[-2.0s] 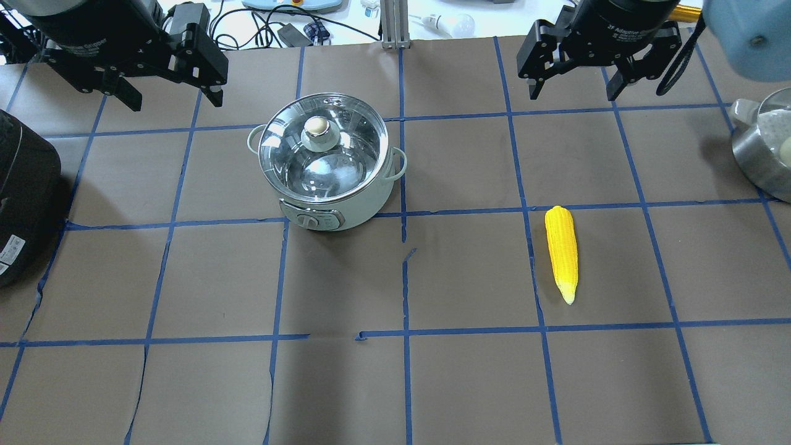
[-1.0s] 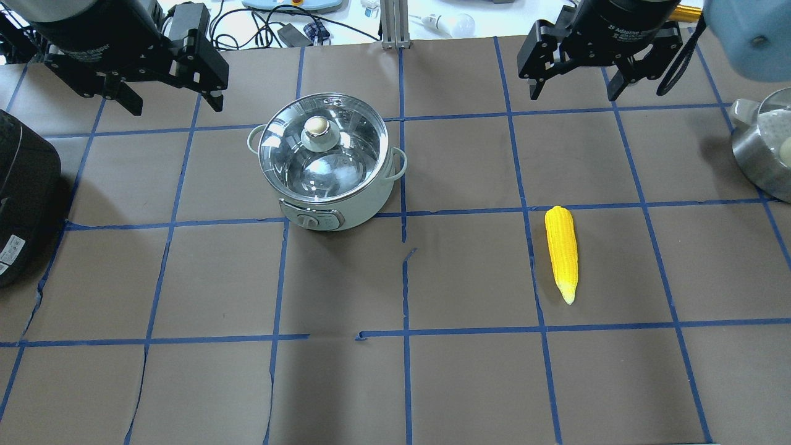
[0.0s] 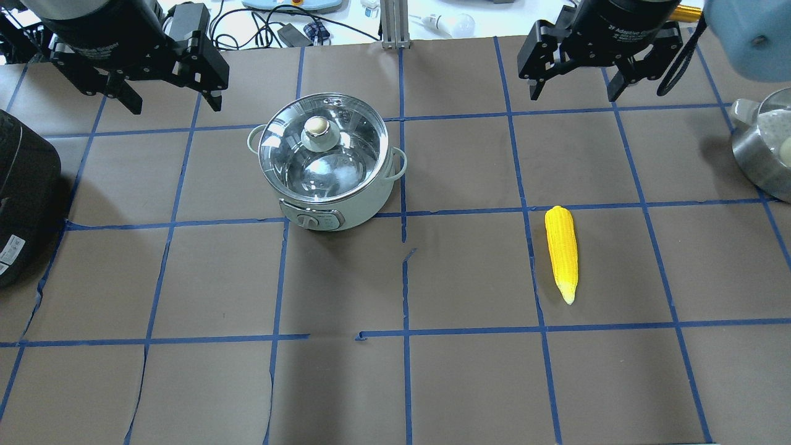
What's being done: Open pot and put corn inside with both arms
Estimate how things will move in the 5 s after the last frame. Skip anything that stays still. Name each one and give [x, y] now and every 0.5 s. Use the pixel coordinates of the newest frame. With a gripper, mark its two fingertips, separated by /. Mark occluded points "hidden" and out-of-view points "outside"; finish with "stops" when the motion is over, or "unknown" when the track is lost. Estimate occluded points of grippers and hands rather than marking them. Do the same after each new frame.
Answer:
glass pot lid: [324, 147] [324, 147] [324, 147] [324, 147] [324, 147] [324, 147] [325, 148] [326, 146] [289, 148] [236, 152] [183, 156]
robot's left gripper: [144, 108]/[217, 104] [206, 101]/[266, 91] [272, 121]/[324, 110] [292, 126]/[339, 113] [299, 128]/[341, 120] [297, 131]/[340, 123] [303, 135]/[339, 129] [309, 133]/[335, 129] [299, 124]/[325, 120] [229, 107]/[256, 105] [155, 124]/[180, 124]

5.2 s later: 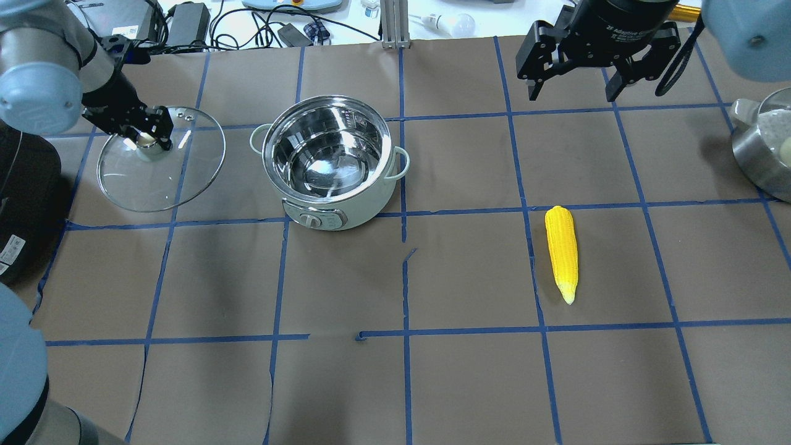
glass pot lid: [162, 158] [167, 172] [172, 186] [178, 200] stops
yellow corn cob: [562, 252] [562, 252] [562, 252] [562, 252] [562, 252] [562, 252] [562, 252] [562, 252] [562, 252] [559, 244] [546, 216]
robot's left gripper: [143, 143]/[167, 145] [152, 181]/[174, 182] [154, 184]/[181, 185] [132, 149]/[176, 152] [171, 105]/[226, 103] [166, 102]/[232, 98] [154, 110]/[222, 105] [149, 110]/[216, 104] stops
robot's right gripper: [534, 93]/[605, 95] [534, 93]/[605, 95] [534, 99]/[604, 101] [533, 102]/[603, 104] [532, 106]/[600, 107] [521, 137]/[582, 138] [536, 186]/[586, 188] [542, 225]/[588, 227] [541, 244]/[582, 246] [550, 248]/[571, 249] [551, 229]/[572, 230]

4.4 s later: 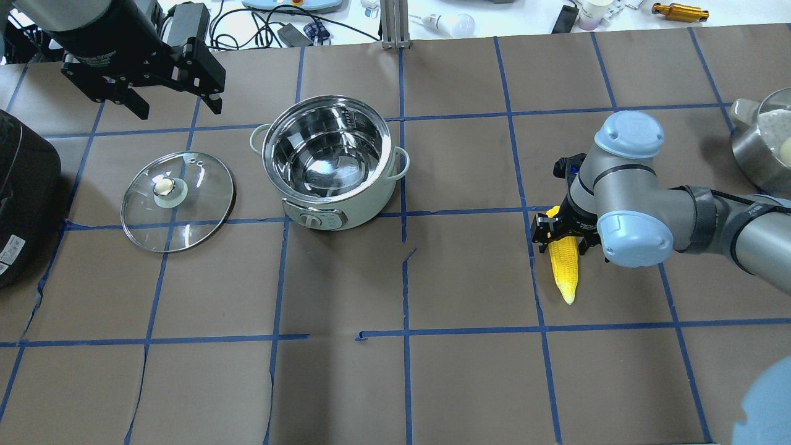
yellow corn cob: [562, 252] [550, 224] [537, 196] [524, 168] [448, 156] [376, 146] [338, 138] [325, 148] [327, 158] stops
robot's right gripper: [547, 248]/[574, 250] [551, 238]/[572, 239] [544, 199]/[566, 200] [514, 161]/[533, 163] [444, 136]/[463, 138] [364, 137]/[383, 139] [329, 127]/[347, 130] [320, 138]/[337, 141] [316, 146]/[345, 151] [328, 129]/[380, 133] [422, 101]/[484, 101]

